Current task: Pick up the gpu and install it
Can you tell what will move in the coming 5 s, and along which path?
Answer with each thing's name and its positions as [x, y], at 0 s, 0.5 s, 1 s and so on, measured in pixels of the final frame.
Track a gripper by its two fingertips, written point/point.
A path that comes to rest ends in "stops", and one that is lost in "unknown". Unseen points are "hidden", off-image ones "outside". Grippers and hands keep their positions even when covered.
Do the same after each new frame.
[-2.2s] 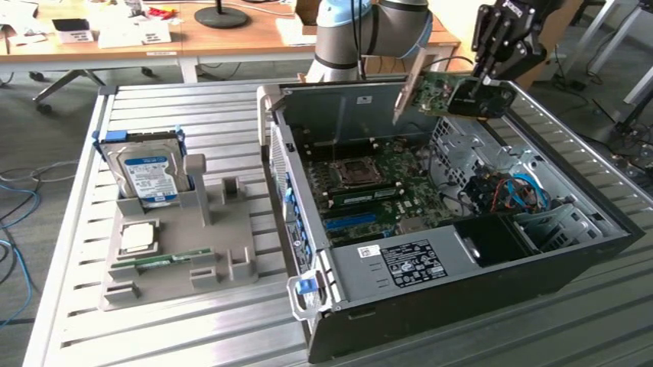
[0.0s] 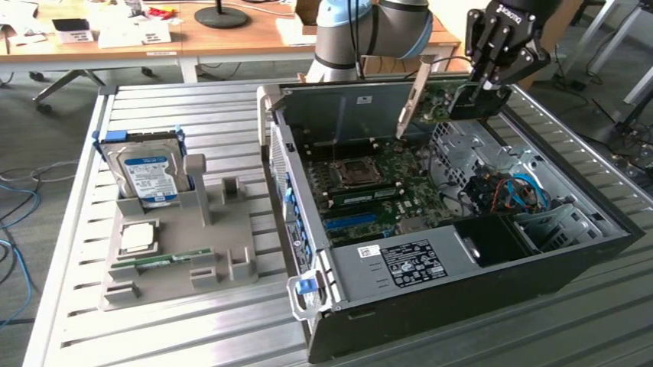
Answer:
green graphics card with black cooler: [455, 101] [453, 103] [450, 105] [447, 108] [446, 109] [446, 109] [445, 109] [445, 110] [444, 111] [442, 111] [438, 112]
gripper: [470, 93]/[476, 101] [464, 96]/[471, 103] [461, 98]/[468, 106] [461, 99]/[467, 106] [461, 100]/[466, 107] [461, 100]/[466, 107] [460, 100]/[465, 107] [459, 100]/[465, 108] [459, 100]/[465, 108] [456, 101]/[463, 108] [452, 102]/[458, 109]

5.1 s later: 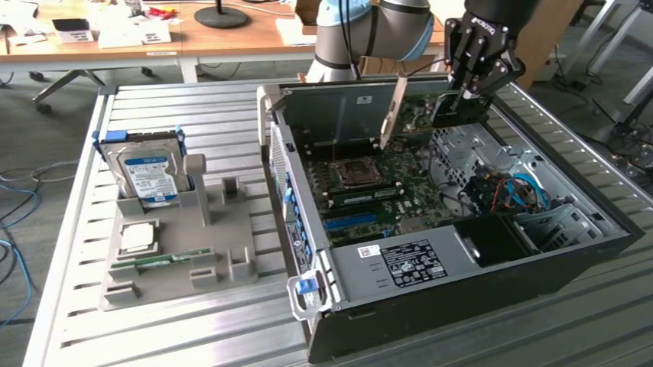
green graphics card with black cooler: [437, 112] [434, 112] [431, 113] [429, 113] [426, 113] [422, 115] [418, 116] [414, 117] stops
gripper: [452, 102]/[458, 109] [452, 102]/[458, 109] [449, 102]/[456, 109] [446, 103]/[452, 110] [440, 104]/[446, 111] [435, 105]/[441, 112] [430, 107]/[436, 114] [428, 107]/[434, 115] stops

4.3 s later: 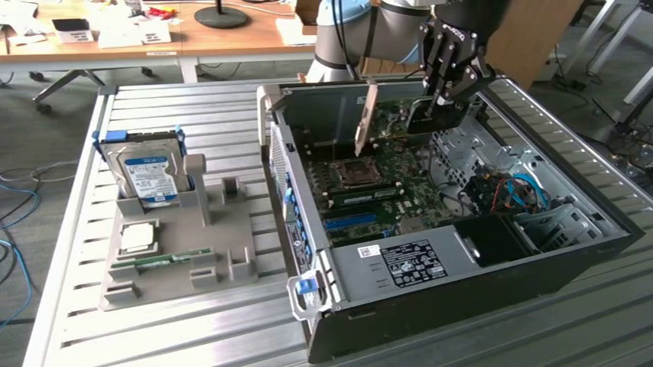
green graphics card with black cooler: [412, 117] [410, 119] [409, 119] [408, 119] [407, 120] [405, 121] [404, 122] [403, 124] [402, 124] [402, 125] [400, 130]
gripper: [427, 108]/[433, 115] [424, 109]/[430, 116] [424, 109]/[430, 116] [423, 109]/[429, 117] [422, 109]/[428, 117] [421, 111]/[426, 118] [420, 112]/[426, 120] [419, 114]/[424, 122] [418, 115]/[423, 122] [417, 116]/[422, 124] [416, 121]/[421, 129]

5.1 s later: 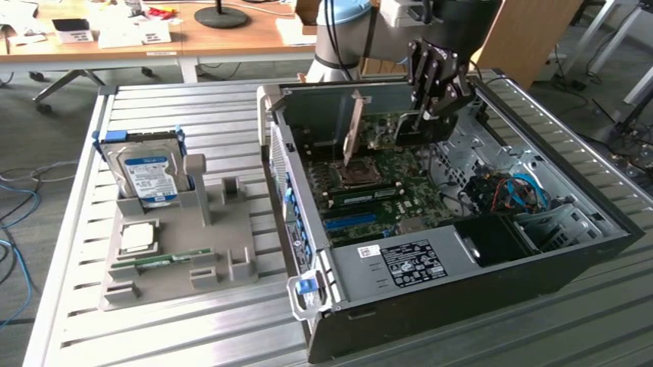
green graphics card with black cooler: [400, 131] [399, 135] [397, 140] [396, 145] [395, 150] [393, 156] [392, 161] [390, 166] [388, 170] [387, 173] [385, 176]
gripper: [415, 122]/[420, 130] [414, 126]/[419, 134] [412, 131]/[417, 139] [411, 137]/[415, 144] [410, 143]/[414, 151] [409, 148]/[414, 156] [408, 153]/[412, 161] [406, 158]/[410, 166] [404, 162]/[409, 170] [403, 167]/[407, 174] [402, 168]/[406, 176]

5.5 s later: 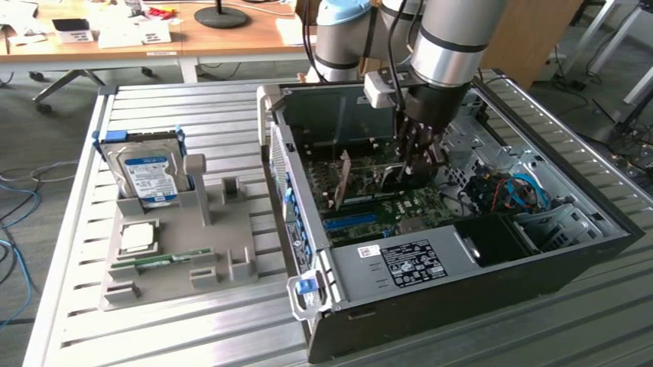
green graphics card with black cooler: [384, 179] [382, 181] [380, 182] [377, 183] [373, 185] [371, 186] [368, 188] [366, 189] [364, 190] stops
gripper: [401, 171]/[405, 179] [400, 173]/[404, 181] [398, 174]/[402, 182] [392, 175]/[396, 183] [391, 178]/[395, 186] [389, 180]/[393, 188] [385, 182]/[389, 190] [385, 182]/[389, 190] [383, 183]/[386, 191] [378, 184]/[382, 192] [377, 186]/[381, 194]

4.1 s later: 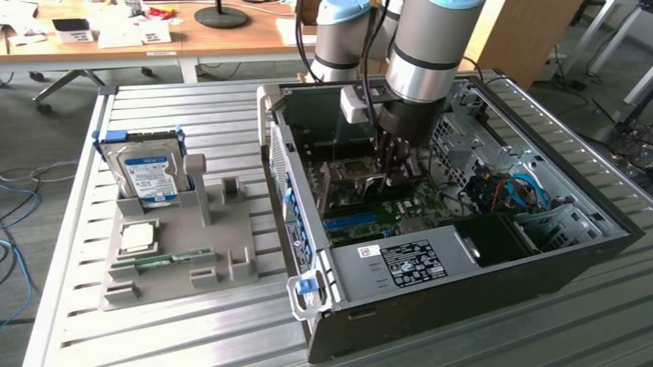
green graphics card with black cooler: [364, 190] [362, 190] [360, 191] [358, 192] [356, 193] [355, 195] [354, 196] [353, 196] [353, 198] stops
gripper: [382, 183]/[385, 191] [377, 184]/[381, 192] [377, 186]/[381, 194] [376, 187]/[380, 195] [374, 187]/[377, 196] [373, 188]/[376, 197] [372, 190]/[376, 198] [372, 191]/[375, 199] [371, 192]/[374, 201] stops

